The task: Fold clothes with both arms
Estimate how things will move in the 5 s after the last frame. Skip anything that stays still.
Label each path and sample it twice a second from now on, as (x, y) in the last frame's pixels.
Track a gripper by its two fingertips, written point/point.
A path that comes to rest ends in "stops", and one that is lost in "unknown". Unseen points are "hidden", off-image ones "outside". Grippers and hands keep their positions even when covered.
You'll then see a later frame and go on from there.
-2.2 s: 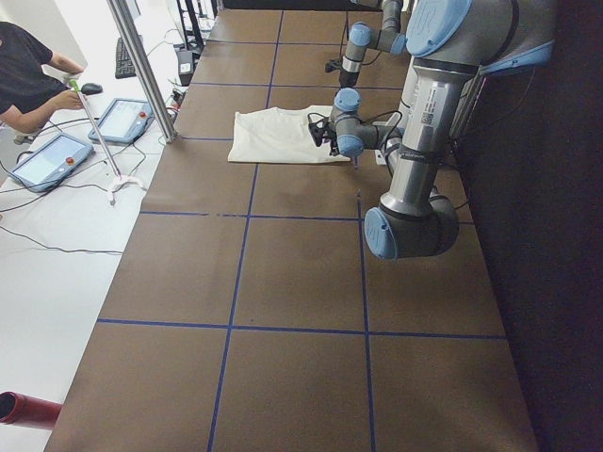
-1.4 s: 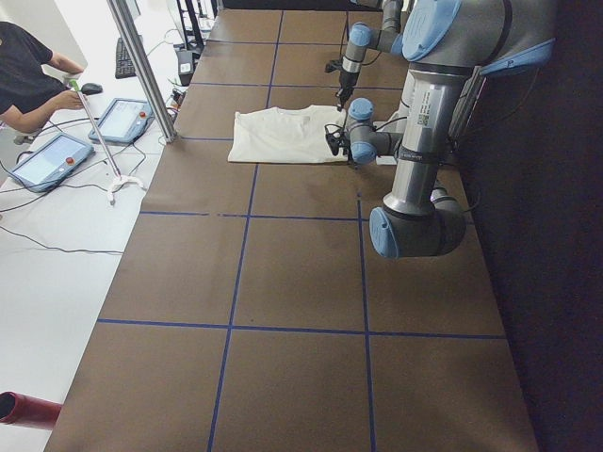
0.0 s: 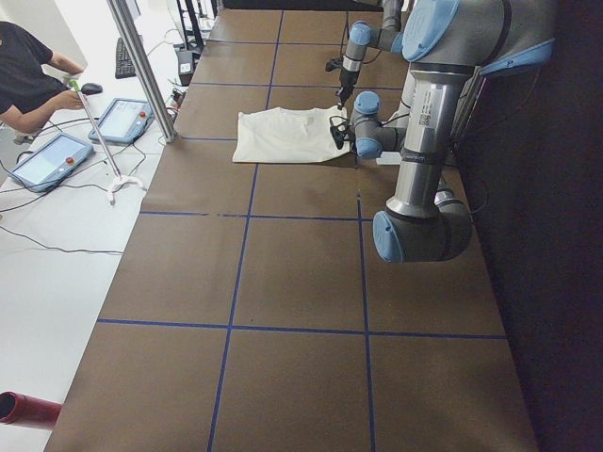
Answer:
cream cloth garment: (290, 136) (287, 135) (283, 134) (280, 134) (276, 134) (272, 134) stops
robot's left gripper: (352, 151)/(352, 151) (354, 132)/(354, 131) (330, 118)/(330, 117) (288, 125)/(288, 125) (272, 133)/(272, 133) (260, 142)/(260, 141) (247, 147)/(247, 146) (250, 142)/(249, 134) (263, 151)/(263, 151) (271, 150)/(271, 150) (284, 148)/(284, 148)
robot's right gripper: (339, 109)/(339, 109) (341, 101)/(342, 101) (320, 92)/(320, 92) (285, 95)/(285, 95) (270, 101)/(270, 101) (261, 105)/(261, 105) (254, 109)/(255, 109) stops

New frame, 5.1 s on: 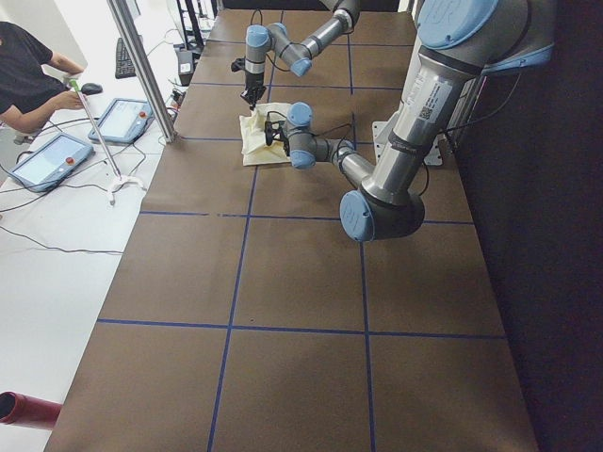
robot's left gripper: (286, 148)/(286, 148) (300, 149)/(300, 149) (312, 148)/(312, 148) (308, 135)/(308, 135) (297, 136)/(297, 136) (295, 148)/(295, 148) (296, 155)/(296, 155) (295, 158)/(295, 158) (293, 163)/(292, 163) (276, 169)/(276, 169) (243, 214)/(243, 213)
robot's right gripper: (252, 110)/(252, 110) (251, 109)/(252, 109) (251, 109)/(252, 109) (242, 96)/(249, 93) (240, 83)/(254, 78) (241, 82)/(255, 77) (241, 82)/(256, 77) (242, 83)/(256, 78) (243, 80)/(257, 75) (256, 65)/(268, 60) (273, 34)/(279, 28)

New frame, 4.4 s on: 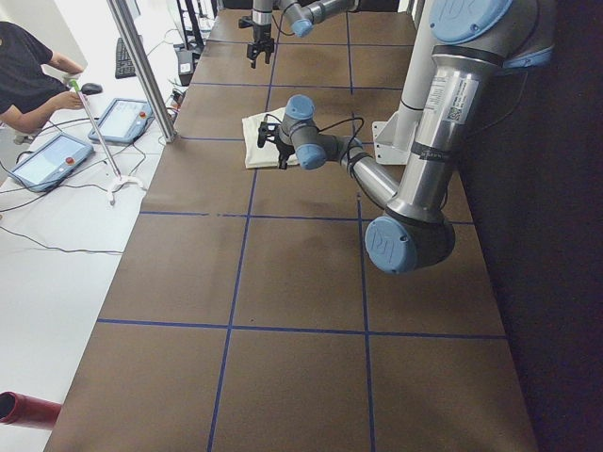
robot's left gripper: (280, 166)/(280, 165) (250, 202)/(250, 202) (218, 272)/(219, 271) (220, 303)/(227, 284) (250, 308)/(258, 275) (256, 305)/(265, 272) (256, 305)/(265, 272) (266, 320)/(272, 286) (269, 326)/(274, 292) stops
robot's right gripper: (253, 69)/(266, 64) (270, 41)/(277, 35) (282, 11)/(286, 4) (292, 8)/outside (295, 10)/(297, 2) stops

